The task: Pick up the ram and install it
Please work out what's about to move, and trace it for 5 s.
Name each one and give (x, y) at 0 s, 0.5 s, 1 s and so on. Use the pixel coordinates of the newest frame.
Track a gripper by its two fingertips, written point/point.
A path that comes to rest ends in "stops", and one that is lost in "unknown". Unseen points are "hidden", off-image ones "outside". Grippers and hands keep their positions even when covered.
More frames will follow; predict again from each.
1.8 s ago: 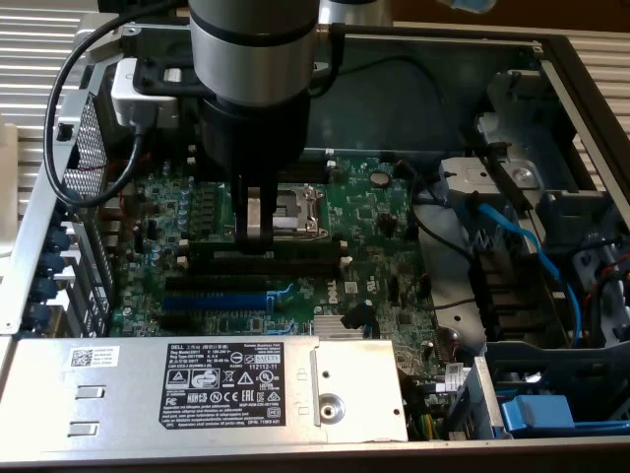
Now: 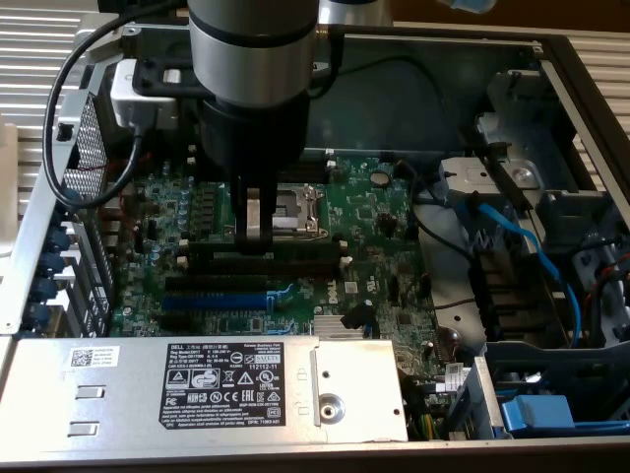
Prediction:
gripper: (253, 260)/(253, 262) (253, 261)/(253, 262) (253, 261)/(253, 263) (253, 262)/(253, 264) (253, 262)/(253, 264) (253, 262)/(253, 264) (253, 259)/(254, 268) (253, 259)/(254, 268) (254, 254)/(254, 263) (262, 248)/(262, 257) (270, 245)/(270, 254)

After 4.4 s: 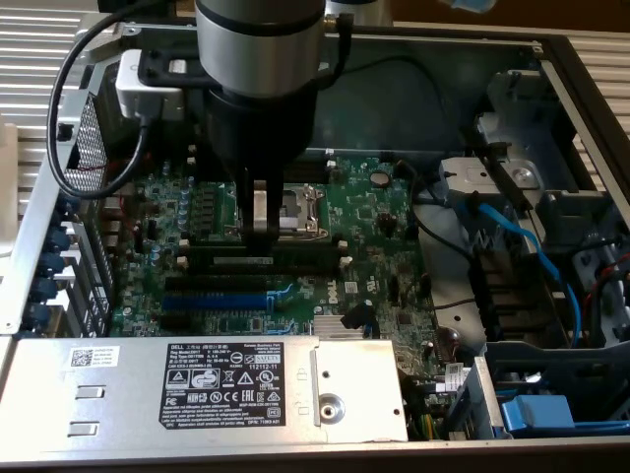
gripper: (260, 249)/(260, 258) (269, 245)/(269, 255) stops

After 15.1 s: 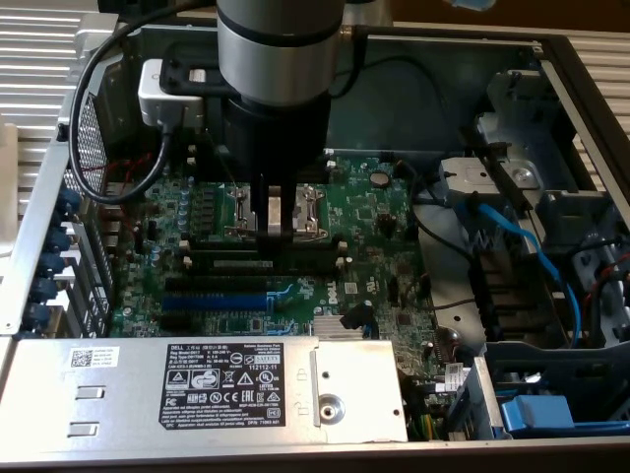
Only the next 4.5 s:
gripper: (269, 262)/(269, 262) (269, 260)/(269, 260) (268, 254)/(269, 254) (269, 247)/(269, 247) stops

